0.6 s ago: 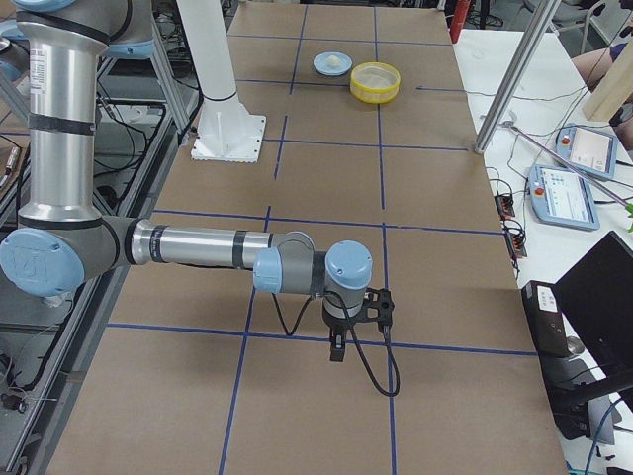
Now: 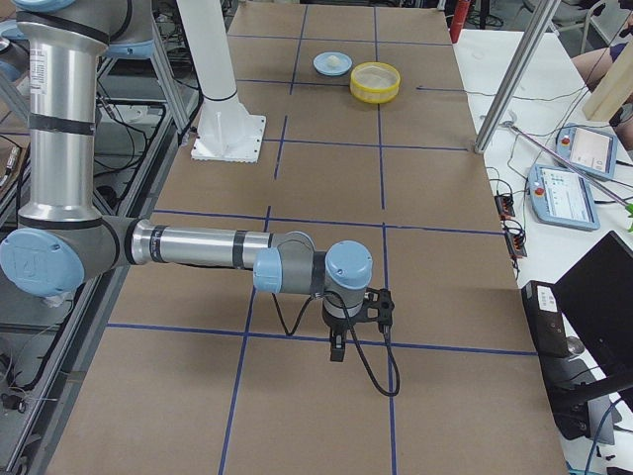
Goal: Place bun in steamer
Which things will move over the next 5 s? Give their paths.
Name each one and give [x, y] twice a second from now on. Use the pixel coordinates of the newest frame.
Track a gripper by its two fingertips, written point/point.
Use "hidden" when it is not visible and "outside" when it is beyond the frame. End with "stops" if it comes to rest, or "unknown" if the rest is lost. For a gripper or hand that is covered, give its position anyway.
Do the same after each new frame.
white bun: [333, 61] [333, 61] [333, 61] [333, 61] [333, 61] [333, 62] [332, 62] [346, 65] [359, 67] [371, 70] [371, 74]
right gripper: outside outside [347, 33]/[348, 28] [342, 43]/[343, 38] [335, 58]/[336, 52] [331, 67]/[331, 61] [329, 67]/[329, 62] [343, 70]/[343, 65] [357, 72]/[357, 67] [369, 75]/[369, 70] [371, 78]/[371, 73]

